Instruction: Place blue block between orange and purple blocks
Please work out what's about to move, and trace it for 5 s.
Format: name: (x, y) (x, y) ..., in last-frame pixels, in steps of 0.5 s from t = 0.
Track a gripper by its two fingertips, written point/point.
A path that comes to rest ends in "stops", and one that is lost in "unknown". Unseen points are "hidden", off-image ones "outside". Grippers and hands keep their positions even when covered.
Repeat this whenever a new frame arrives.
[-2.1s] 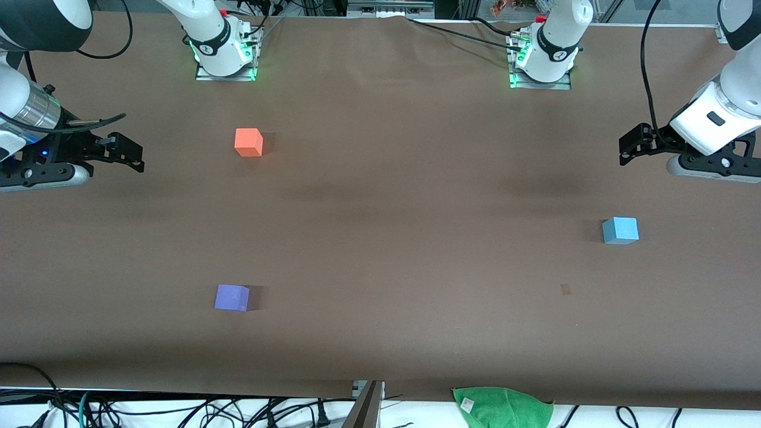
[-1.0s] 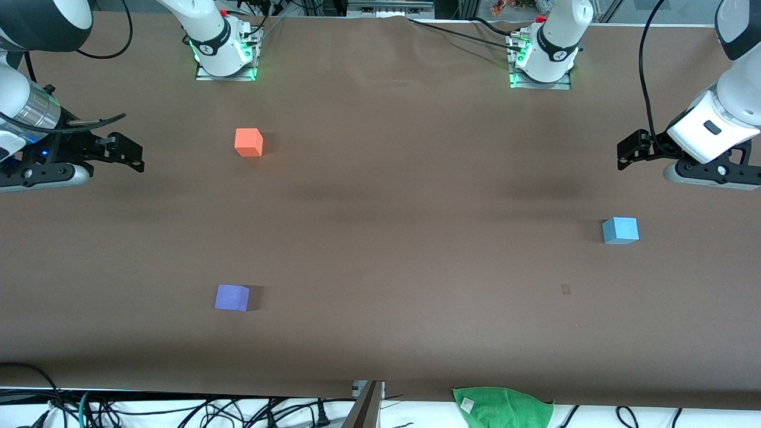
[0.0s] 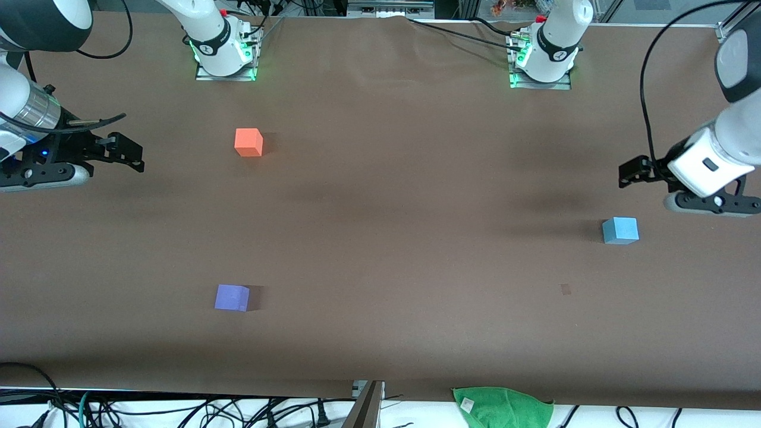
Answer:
light blue block: (620, 231) (620, 231) (620, 231) (619, 231) (619, 230) (591, 223) (513, 211) (468, 209) (422, 207) (407, 207) (407, 207)
robot's left gripper: (622, 183)/(667, 187) (646, 220)/(687, 226) (616, 227)/(650, 232) (605, 230)/(636, 234) (606, 229)/(626, 232) (591, 221)/(613, 224) (494, 209)/(517, 210) (411, 212)/(432, 213) (406, 211)/(426, 213) (395, 208)/(417, 207) (407, 192)/(441, 190)
robot's right gripper: (95, 172)/(141, 168) (95, 172)/(141, 168) (95, 172)/(141, 168) (95, 172)/(141, 168) (95, 172)/(141, 168) (95, 172)/(141, 168) (95, 172)/(141, 168) (95, 172)/(141, 168) (95, 172)/(141, 168) (106, 173)/(152, 167) (110, 178)/(155, 173)

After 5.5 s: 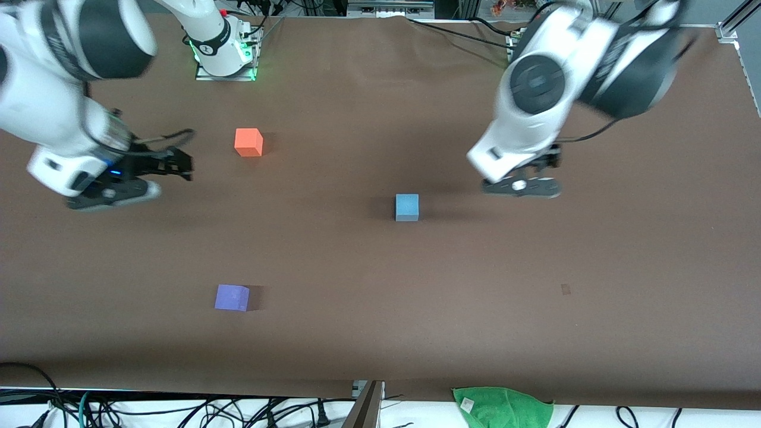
light blue block: (407, 207) (407, 207) (407, 207) (407, 207) (407, 207) (407, 207) (404, 212) (371, 228) (308, 236) (264, 223) (238, 214)
robot's left gripper: (495, 164)/(539, 165) (563, 146)/(610, 150) (608, 150)/(653, 154) (617, 149)/(663, 152) stops
robot's right gripper: (145, 186)/(189, 177) (235, 202)/(273, 189) (349, 203)/(383, 203) (387, 205)/(419, 209) (389, 203)/(420, 206) (393, 206)/(423, 207) (398, 209)/(417, 210) (368, 229)/(388, 231) (287, 240)/(308, 241) (228, 221)/(248, 221) (228, 215)/(247, 215)

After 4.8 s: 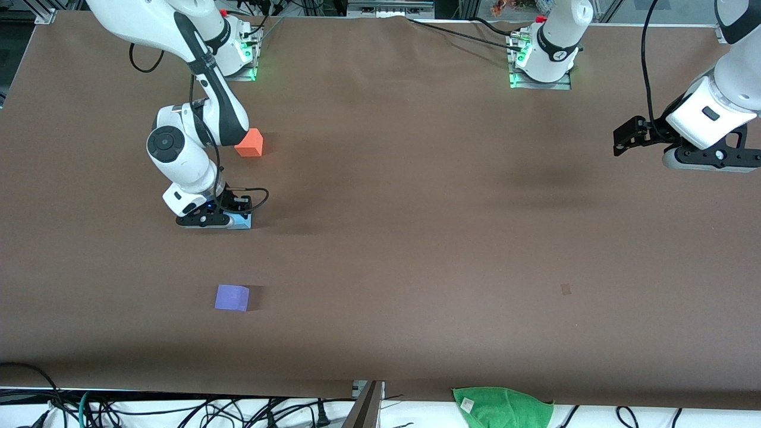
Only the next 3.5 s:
robot's right gripper: (226, 217)/(244, 217) (230, 215)/(248, 215) (228, 213)/(252, 214) (222, 214)/(253, 213) (202, 194)/(239, 188) (148, 162)/(190, 155) (114, 167)/(158, 159) (117, 161)/(160, 153)

